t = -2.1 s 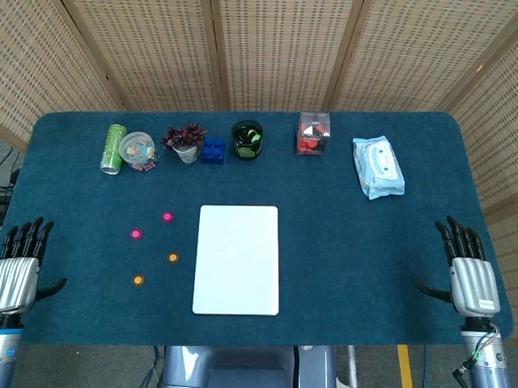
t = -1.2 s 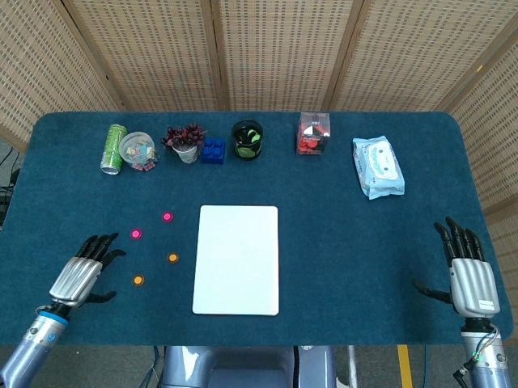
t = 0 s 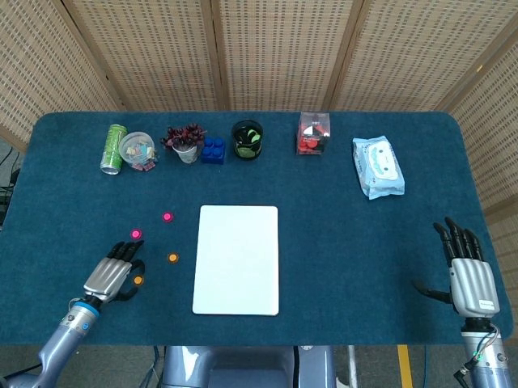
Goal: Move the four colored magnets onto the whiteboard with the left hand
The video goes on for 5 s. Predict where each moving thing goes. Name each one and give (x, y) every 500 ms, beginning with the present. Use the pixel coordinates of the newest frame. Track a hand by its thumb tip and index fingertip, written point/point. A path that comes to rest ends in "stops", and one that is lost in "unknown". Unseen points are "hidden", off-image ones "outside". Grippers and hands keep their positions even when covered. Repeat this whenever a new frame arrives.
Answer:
orange round magnet: (138, 280) (138, 279) (161, 270) (197, 264) (207, 265) (207, 268) (207, 268) (207, 268) (207, 268) (207, 268) hidden
orange round magnet: (173, 258) (173, 258) (173, 258) hidden hidden hidden (173, 258) (173, 258) (175, 256) (189, 257) (220, 264)
left robot hand: (136, 288)/(142, 273) (137, 285)/(141, 272) (159, 277)/(164, 264) (195, 271)/(202, 259) (202, 272)/(212, 255) (190, 272)/(208, 239) (168, 261)/(178, 239) (167, 264)/(175, 247) (171, 262)/(176, 249) (185, 262)/(191, 250) (216, 270)/(223, 258)

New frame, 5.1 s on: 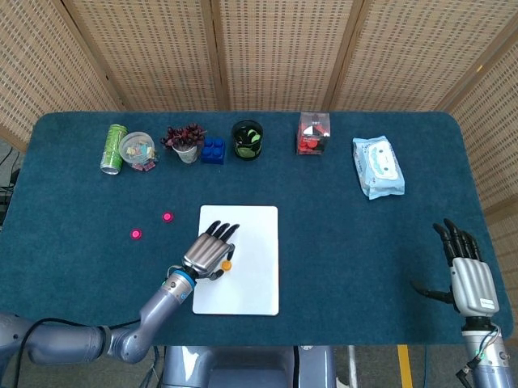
pink round magnet: (168, 217) (168, 217) (168, 217) (168, 217) (168, 217) (168, 217) (168, 217) (168, 217) (183, 221) (200, 230) (208, 238)
left robot hand: (222, 272)/(229, 259) (225, 275)/(231, 262) (219, 268)/(231, 243) (183, 231)/(191, 207) (166, 222)/(171, 201) (165, 223)/(169, 205) (165, 225)/(169, 208) (166, 224)/(168, 212) (181, 228)/(184, 215) (197, 237)/(202, 224) (205, 245)/(214, 226)

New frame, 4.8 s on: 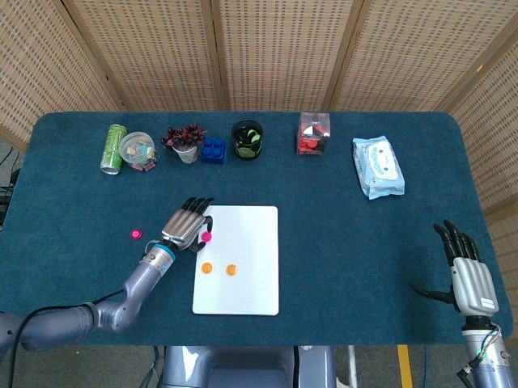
pink round magnet: (136, 234) (136, 234) hidden (136, 234) (136, 234) (136, 234) (137, 233) (137, 234) (139, 227) (195, 227) (222, 236)
left robot hand: (204, 243)/(210, 230) (206, 248)/(219, 219) (175, 242)/(184, 214) (137, 244)/(142, 222) (129, 242)/(134, 224) (133, 241)/(137, 225) (134, 240)/(138, 227) (134, 241)/(138, 228) (136, 234)/(140, 221) (192, 234)/(197, 221) (218, 242)/(225, 230)

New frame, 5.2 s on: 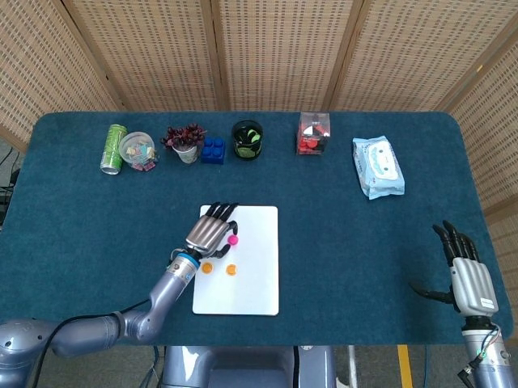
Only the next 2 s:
left robot hand: (229, 246)/(236, 234) (231, 247)/(237, 236) (233, 248)/(240, 236) (228, 250)/(239, 221) (221, 251)/(236, 202)

